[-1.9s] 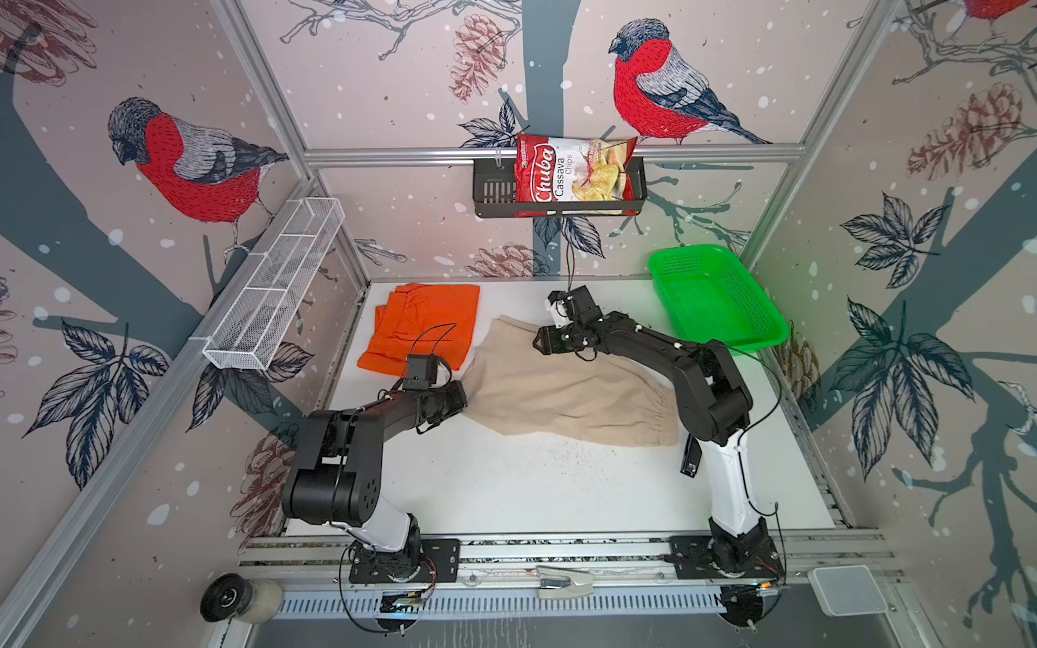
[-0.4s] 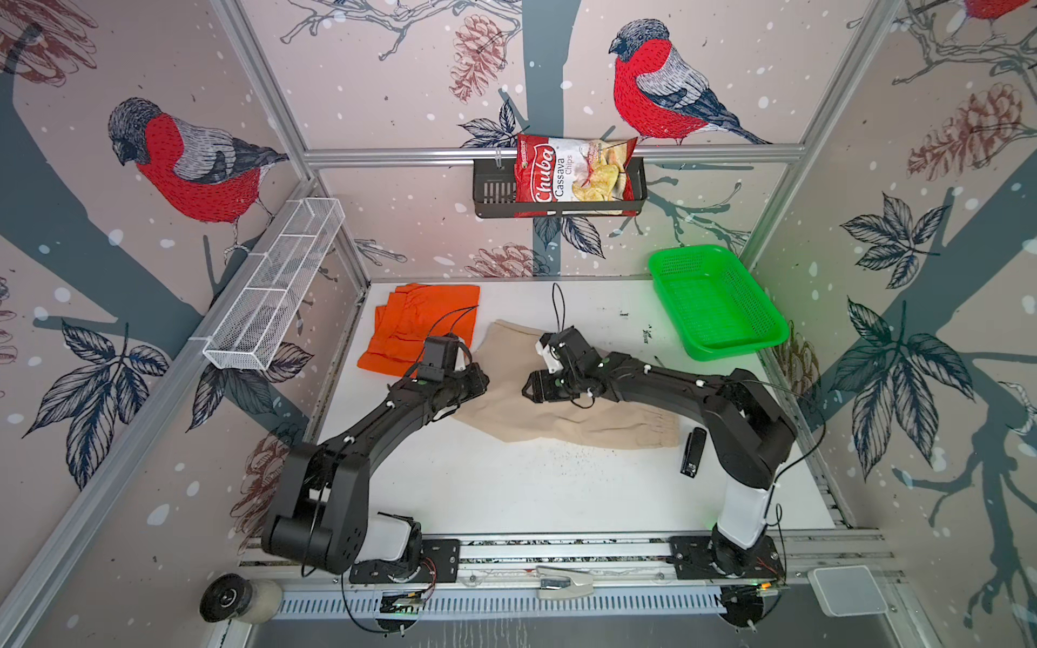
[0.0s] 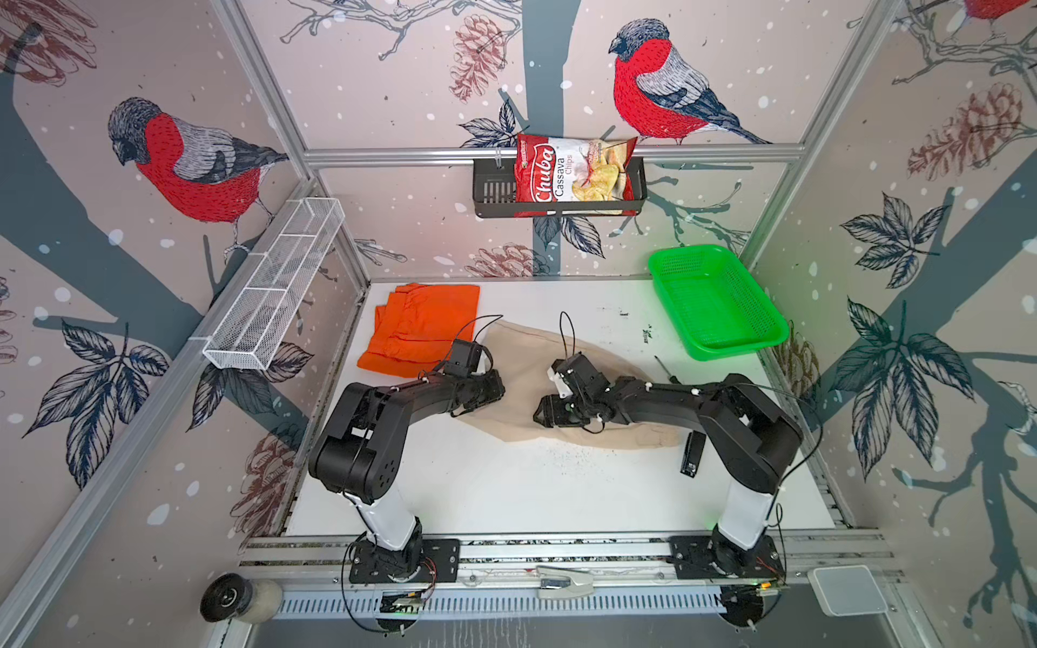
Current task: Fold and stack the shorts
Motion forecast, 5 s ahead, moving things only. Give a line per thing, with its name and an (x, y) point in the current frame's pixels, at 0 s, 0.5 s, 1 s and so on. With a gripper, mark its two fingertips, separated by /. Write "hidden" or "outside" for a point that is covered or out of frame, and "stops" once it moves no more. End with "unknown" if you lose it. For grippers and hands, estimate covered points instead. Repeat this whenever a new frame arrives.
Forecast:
beige shorts: (556, 394) (549, 403) (550, 403) (549, 402) (548, 402) (542, 400) (541, 401) (542, 402) (544, 403) (564, 393) (591, 380)
robot's left gripper: (499, 392)/(504, 390) (477, 407)/(487, 402) (523, 366)/(546, 367) (643, 410)/(655, 437) (646, 431)/(650, 460) (635, 432)/(636, 436) (630, 422)/(632, 425) (626, 409)/(638, 432) (570, 373)/(596, 392) (490, 384)/(513, 383) (501, 406)/(516, 403)
robot's right gripper: (534, 419)/(553, 419) (522, 436)/(541, 432) (587, 369)/(604, 373) (684, 376)/(697, 393) (689, 388)/(702, 407) (677, 391)/(689, 414) (644, 403)/(651, 431) (633, 396)/(638, 423) (632, 405)/(638, 422) (651, 377)/(655, 381) (668, 336)/(675, 339)

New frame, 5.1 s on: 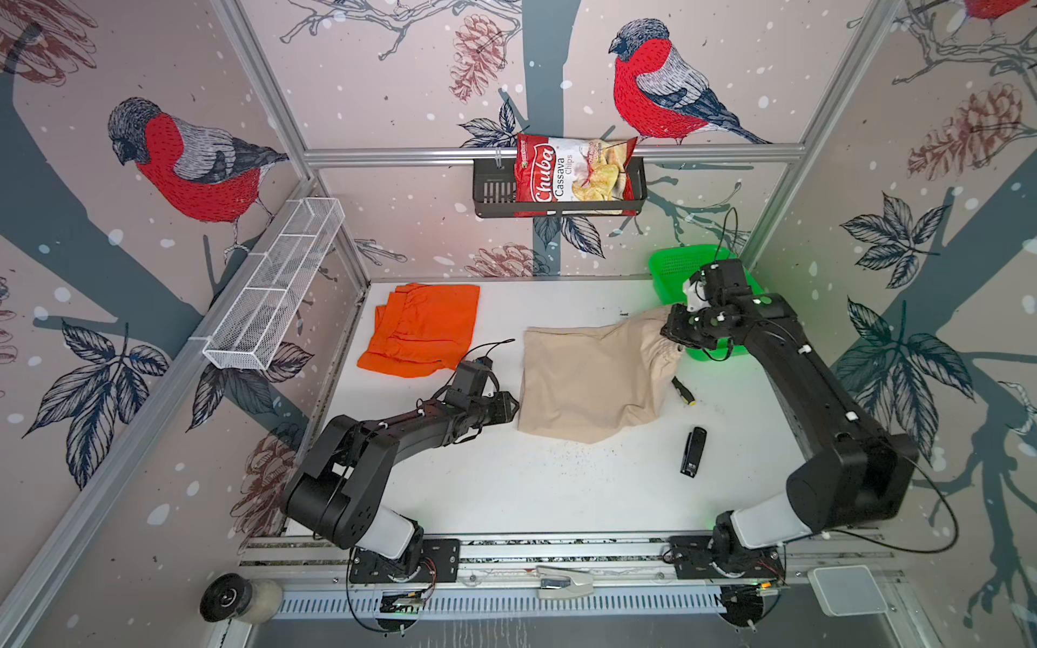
beige shorts: (596, 377) (586, 382) (577, 386) (575, 386) (575, 386) (574, 384) (574, 385) (574, 386) (570, 386) (566, 386) (557, 367)
robot's left gripper: (504, 408)/(518, 405) (520, 411)/(523, 411) (524, 410)/(527, 409) (503, 393)/(522, 387) (526, 371)/(539, 365) (537, 384)/(550, 380) (526, 371)/(544, 364) (506, 401)/(524, 389) (517, 401)/(532, 390) (539, 392)/(546, 387) (537, 365)/(539, 365)
robot's right gripper: (661, 331)/(668, 334) (607, 330)/(615, 331) (564, 348)/(575, 348) (534, 342)/(558, 345) (570, 373)/(582, 378) (577, 391)/(588, 395) (574, 366)/(591, 372) (554, 375)/(564, 378) (558, 389)/(565, 391) (552, 390)/(558, 393) (566, 377)/(578, 382)

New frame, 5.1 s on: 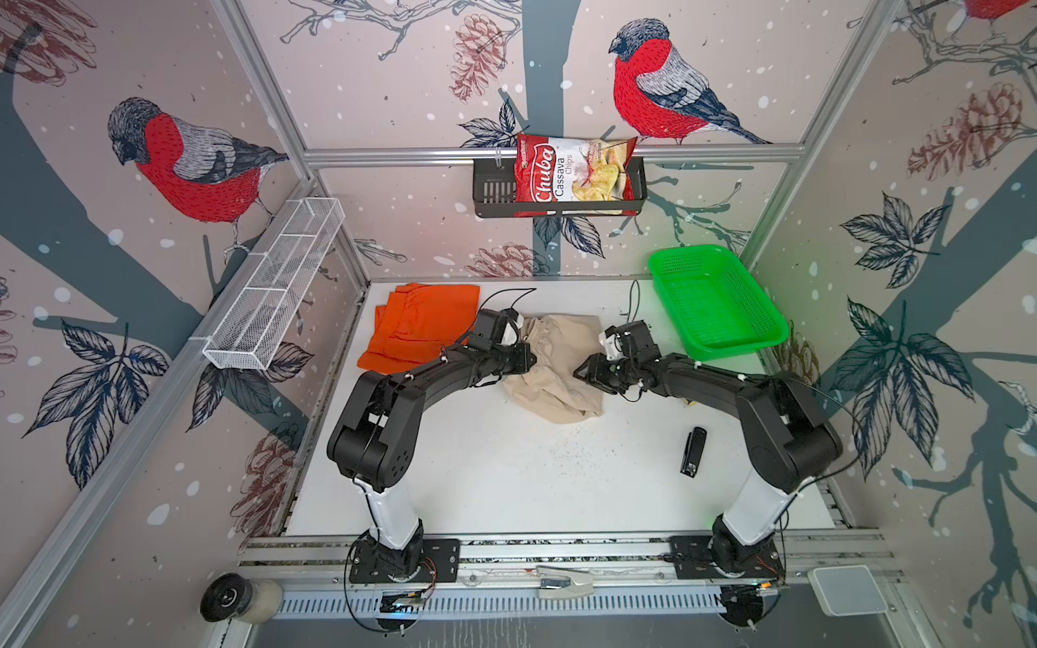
beige shorts: (556, 364) (504, 340) (473, 321) (461, 317) (452, 318) (447, 321) (442, 324) (441, 326) (431, 327) (426, 325) (423, 324)
robot's left gripper: (533, 360)/(535, 359) (481, 326)/(484, 327) (462, 292)/(465, 294) (453, 282)/(457, 283) (430, 301)/(433, 302) (379, 316)/(406, 317) (406, 302)/(429, 300) (411, 313)/(433, 309) (397, 325)/(425, 317) (405, 328)/(443, 323) (405, 375)/(443, 370)
robot's right gripper: (573, 374)/(585, 380) (597, 392)/(610, 399) (599, 397)/(612, 404) (600, 397)/(613, 403) (601, 398)/(614, 405) (601, 400)/(615, 407) (598, 391)/(611, 398) (593, 391)/(606, 397) (592, 386)/(608, 394) (644, 340)/(675, 355) (685, 364)/(723, 372)

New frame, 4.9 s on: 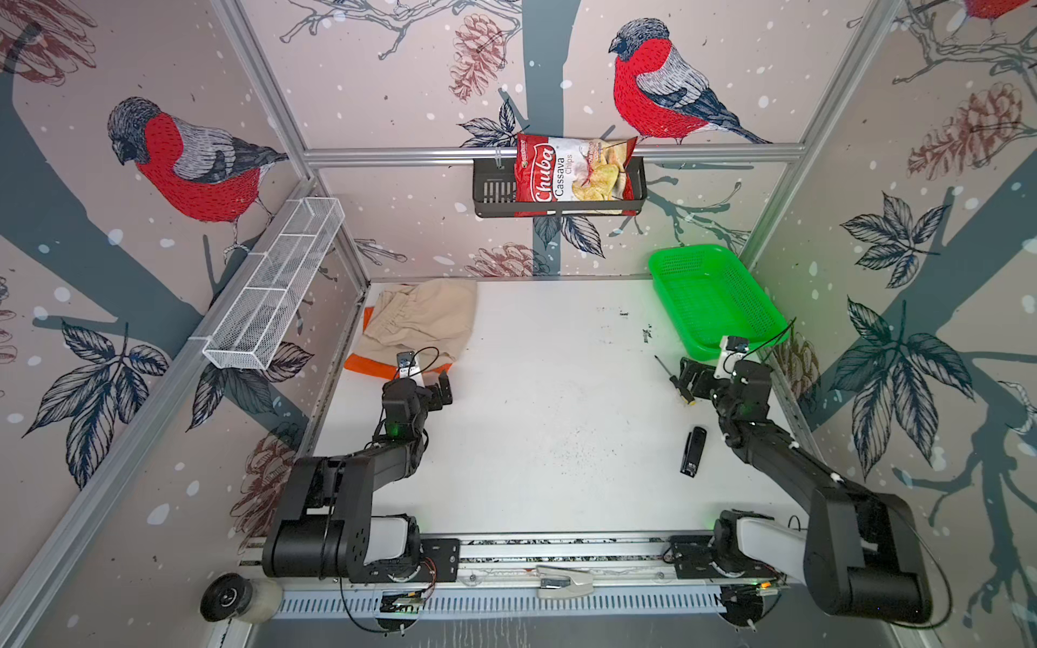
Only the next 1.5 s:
robot's left gripper: (405, 376)/(443, 372) (390, 392)/(430, 384) (386, 368)/(426, 359) (387, 369)/(426, 360)

